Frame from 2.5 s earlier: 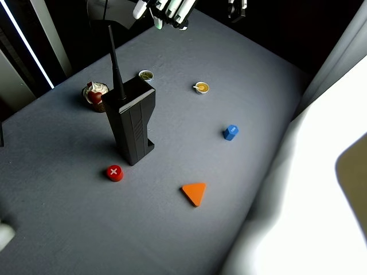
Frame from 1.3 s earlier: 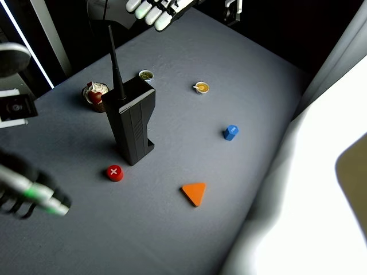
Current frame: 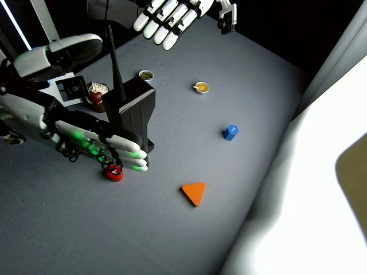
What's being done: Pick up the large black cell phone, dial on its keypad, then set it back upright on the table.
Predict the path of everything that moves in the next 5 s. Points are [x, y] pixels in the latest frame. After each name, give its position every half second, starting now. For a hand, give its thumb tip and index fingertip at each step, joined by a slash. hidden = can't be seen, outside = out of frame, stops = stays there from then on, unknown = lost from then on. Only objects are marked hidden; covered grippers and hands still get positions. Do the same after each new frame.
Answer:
large black cell phone: [130, 116] [130, 116] [130, 116] [130, 116] [130, 116] [130, 116] [130, 116] [130, 116] [131, 117] [134, 115] [137, 113]
left robot hand: [100, 43]/[142, 144] [111, 49]/[151, 143] [122, 54]/[159, 142] [131, 59]/[167, 140] [133, 60]/[169, 139] [133, 64]/[168, 141] [134, 68]/[168, 144] [134, 71]/[167, 146] [134, 75]/[165, 147] [137, 75]/[166, 131] [142, 75]/[167, 112]
right robot hand: [142, 2]/[137, 28] [142, 1]/[135, 25] [142, 1]/[134, 22] [142, 0]/[133, 19] [143, 0]/[134, 19] [143, 0]/[134, 20] stops

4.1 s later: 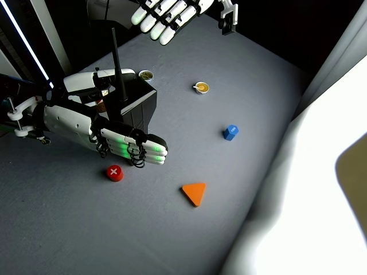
large black cell phone: [131, 117] [135, 115] [138, 112] [140, 105] [139, 80] [141, 67] [146, 47] [144, 46] [143, 45] [139, 44] [132, 41]
left robot hand: [134, 76]/[165, 147] [138, 75]/[166, 127] [143, 75]/[167, 108] [144, 70]/[166, 84] [130, 44]/[161, 46] [125, 27]/[161, 23] [125, 2]/[165, 0] [125, 1]/[164, 0] [124, 0]/[162, 0] [123, 0]/[161, 0] [121, 0]/[161, 0]
right robot hand: [143, 0]/[134, 22] [143, 0]/[134, 23] [143, 0]/[134, 23] [144, 0]/[134, 23] [145, 0]/[136, 23] [151, 5]/[140, 24] [170, 11]/[162, 42] [167, 16]/[159, 45] [164, 21]/[156, 49] [167, 22]/[159, 52] [179, 18]/[171, 54]

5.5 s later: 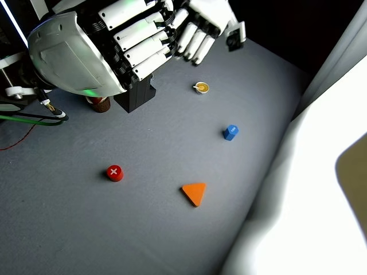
large black cell phone: [131, 40] [123, 40] [129, 35] [128, 50] [129, 63] [132, 73] [140, 78] [143, 81] [144, 96] [143, 108] [143, 112]
left robot hand: [119, 0]/[159, 0] [111, 0]/[151, 0] [115, 0]/[156, 0] [114, 5]/[149, 0] [114, 16]/[144, 5] [119, 27]/[147, 17] [131, 36]/[157, 30] [138, 40]/[161, 36] [140, 59]/[162, 59] [142, 73]/[162, 75] [142, 79]/[162, 82]
right robot hand: [165, 23]/[156, 48] [153, 26]/[140, 49] [165, 7]/[154, 34] [158, 2]/[145, 25] [152, 0]/[139, 17] [150, 0]/[137, 13] [155, 0]/[147, 19] [155, 3]/[143, 25] [151, 0]/[142, 22] stops

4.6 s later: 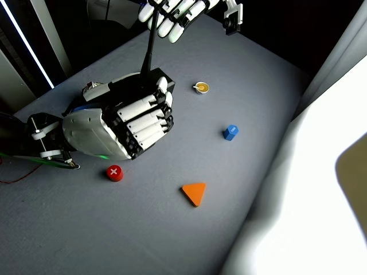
large black cell phone: [143, 110] [143, 113] [143, 116] [142, 117] [140, 118] [137, 118] [134, 116] stops
left robot hand: [142, 76]/[162, 78] [142, 80]/[162, 82] [142, 83]/[162, 86] [140, 84]/[161, 87] [136, 85]/[157, 88] [131, 86]/[152, 88] [127, 84]/[149, 85] [126, 84]/[147, 84] [126, 84]/[147, 84] [125, 83]/[149, 85] [123, 82]/[152, 86]
right robot hand: [150, 0]/[142, 20] [149, 0]/[141, 20] [149, 0]/[140, 20] [148, 0]/[138, 18] [147, 0]/[137, 17] [146, 0]/[136, 17] [145, 0]/[135, 15] stops

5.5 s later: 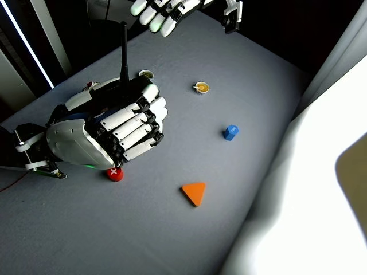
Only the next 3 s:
large black cell phone: [132, 116] [130, 115] [127, 115] [125, 114] [125, 114] [128, 117] [132, 121]
left robot hand: [122, 81]/[155, 87] [118, 75]/[160, 92] [114, 70]/[166, 97] [103, 61]/[167, 102] [87, 51]/[166, 108] [60, 27]/[158, 95] [30, 0]/[148, 77]

